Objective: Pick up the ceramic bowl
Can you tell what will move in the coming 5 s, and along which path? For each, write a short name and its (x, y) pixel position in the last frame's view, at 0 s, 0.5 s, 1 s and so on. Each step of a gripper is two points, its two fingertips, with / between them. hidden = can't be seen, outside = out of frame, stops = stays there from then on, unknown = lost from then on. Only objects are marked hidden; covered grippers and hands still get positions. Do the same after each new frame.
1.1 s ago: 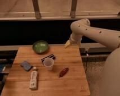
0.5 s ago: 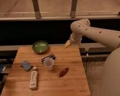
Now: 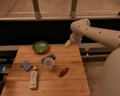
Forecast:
robot's right gripper: (66, 48)/(78, 46) (66, 48)/(78, 46) (66, 48)/(78, 46) (63, 42)/(75, 42) (53, 39)/(65, 38) (54, 39)/(65, 38) (48, 40)/(59, 37) (42, 42)/(52, 39) (42, 43)/(52, 39) (42, 44)/(52, 41) (43, 46)/(52, 43)

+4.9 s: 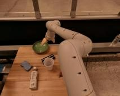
green ceramic bowl: (40, 47) (40, 47) (40, 47) (40, 47) (40, 47) (40, 47) (40, 47) (40, 47) (39, 47) (37, 48) (36, 51)
robot's right gripper: (43, 45)/(52, 43) (42, 46)/(52, 44) (41, 47)/(51, 44) (41, 47)/(50, 43) (41, 48)/(51, 45) (41, 49)/(50, 46) (40, 49)/(49, 46) (39, 50)/(49, 47) (39, 51)/(48, 48) (41, 50)/(45, 49) (43, 49)/(43, 49)

